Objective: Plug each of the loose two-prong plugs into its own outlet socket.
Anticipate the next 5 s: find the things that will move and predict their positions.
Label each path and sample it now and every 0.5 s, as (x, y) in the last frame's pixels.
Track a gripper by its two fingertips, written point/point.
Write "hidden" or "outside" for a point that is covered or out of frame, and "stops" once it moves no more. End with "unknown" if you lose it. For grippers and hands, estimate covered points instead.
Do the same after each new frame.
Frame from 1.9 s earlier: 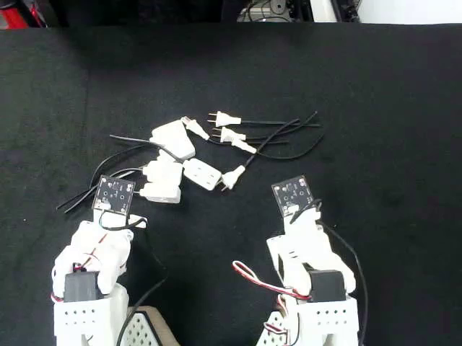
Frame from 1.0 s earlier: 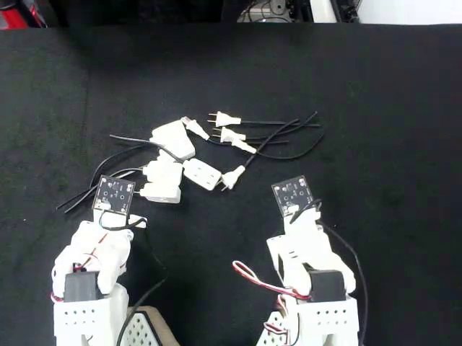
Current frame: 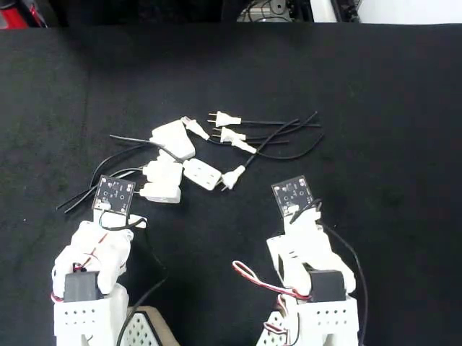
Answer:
white outlet socket with black cord: (160, 192) (160, 192) (160, 192) (160, 192) (160, 192) (160, 198) (160, 208) hidden hidden hidden hidden
left gripper: (119, 205)/(112, 204) (120, 205)/(113, 204) (123, 206)/(116, 204) (137, 192)/(128, 188) (159, 179)/(133, 180) (171, 181)/(134, 186) (172, 192)/(131, 192) (158, 225)/(142, 198) (159, 236)/(158, 199) (169, 226)/(165, 195) (183, 215)/(168, 192)
right gripper: (284, 210)/(292, 208) (284, 210)/(292, 208) (284, 210)/(292, 208) (282, 192)/(290, 190) (283, 174)/(292, 172) (289, 171)/(297, 169) (293, 173)/(302, 171) stops

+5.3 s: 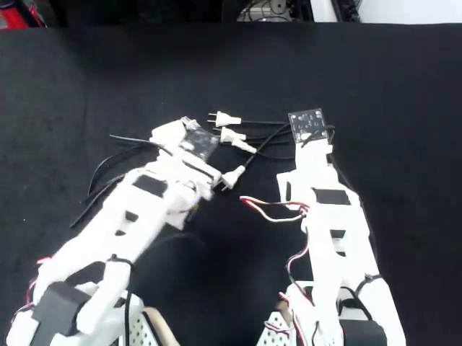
white two-prong plug with black cord: (232, 177) (232, 177) (232, 177) (232, 177) (232, 177) (232, 177) (232, 177) (232, 178) (232, 180) (238, 191) (244, 202)
left gripper: (198, 208)/(172, 190) (217, 227)/(176, 198) (193, 209)/(141, 192) (156, 195)/(103, 196) (147, 212)/(100, 209) (149, 218)/(106, 215) (147, 233)/(107, 226) (145, 247)/(108, 235) stops
right gripper: (296, 173)/(305, 172) (297, 173)/(306, 172) (301, 173)/(311, 172) (276, 167)/(292, 163) (249, 161)/(274, 161) (243, 159)/(270, 166) (241, 159)/(268, 168) (242, 160)/(262, 168) (242, 164)/(254, 169) (241, 173)/(251, 175) (240, 183)/(249, 182)

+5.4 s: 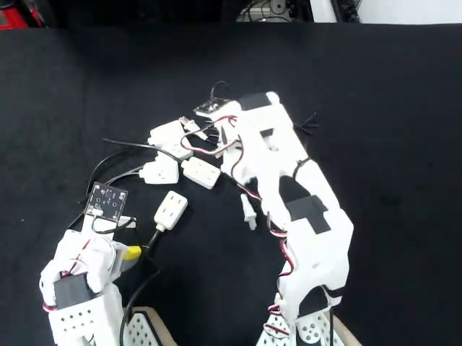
white two-prong plug with black cord: (248, 211) (249, 212) (250, 213) (251, 214) (251, 214) (251, 214) (250, 214) (247, 214) (246, 213) (257, 214) hidden
left gripper: (144, 249)/(107, 236) (144, 249)/(107, 236) (144, 249)/(107, 236) (144, 249)/(107, 236) (144, 249)/(107, 236) (144, 249)/(107, 236) (144, 249)/(107, 236) (144, 249)/(107, 236) (144, 249)/(107, 236) (144, 249)/(107, 236) (145, 220)/(99, 213)
right gripper: (240, 190)/(248, 187) (234, 199)/(249, 193) (231, 206)/(250, 197) (229, 210)/(252, 201) (231, 210)/(255, 201) (231, 208)/(255, 200) (231, 207)/(255, 200) (233, 207)/(251, 201) (236, 206)/(249, 201) (250, 214)/(262, 208) (227, 208)/(238, 201)

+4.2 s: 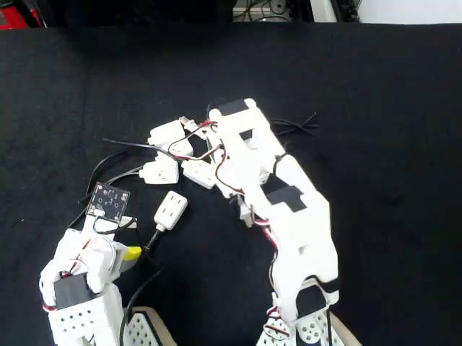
white outlet socket with black cord: (170, 211) (170, 211) (170, 211) (170, 211) (170, 211) (170, 211) (170, 211) (170, 211) (170, 211) (170, 215) (174, 221)
white two-prong plug with black cord: (246, 212) (265, 215) hidden hidden (172, 197) hidden hidden hidden hidden hidden hidden
left gripper: (144, 249)/(107, 236) (144, 249)/(107, 236) (145, 200)/(94, 197) (157, 175)/(100, 175) (166, 172)/(107, 170) (159, 181)/(101, 178) (145, 195)/(91, 194) (132, 209)/(80, 210) (127, 215)/(76, 217) stops
right gripper: (237, 205)/(249, 201) (258, 220)/(270, 213) (207, 201)/(217, 193) (170, 203)/(180, 194) (162, 205)/(173, 196) (165, 201)/(176, 193) (166, 200)/(177, 192) (167, 199)/(178, 191) (167, 200)/(179, 193) (168, 205)/(181, 198) (175, 209)/(187, 202)

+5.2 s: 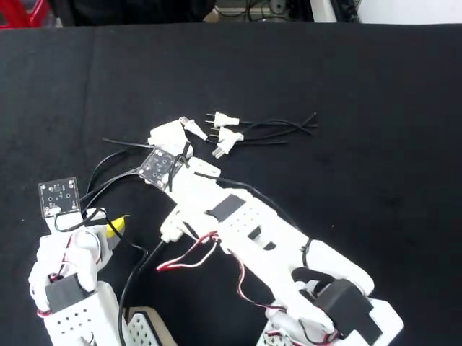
white outlet socket with black cord: (177, 223) (205, 219) (247, 215) (346, 212) (432, 209) (461, 207) (460, 207) hidden (460, 207) stops
right gripper: (178, 210)/(190, 203) (208, 206)/(219, 200) (253, 203)/(263, 198) (358, 202)/(366, 205) (442, 201)/(449, 210) outside outside (442, 164)/(455, 180) (289, 131)/(313, 130) (232, 137)/(257, 143) (230, 138)/(253, 146)

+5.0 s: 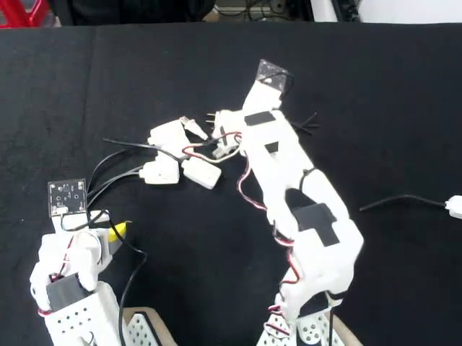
white two-prong plug with black cord: (225, 146) (227, 151) (229, 155) (256, 209) (261, 229) (261, 230) (260, 230) (260, 230) (261, 230) (262, 231) hidden
right gripper: (230, 138)/(253, 146) (231, 141)/(247, 147) (232, 144)/(242, 148) (249, 198)/(258, 195) (251, 216)/(261, 212) (249, 219)/(261, 213) (246, 222)/(262, 215) (245, 224)/(262, 216) (247, 224)/(262, 216) (239, 215)/(251, 208) (211, 192)/(223, 185)

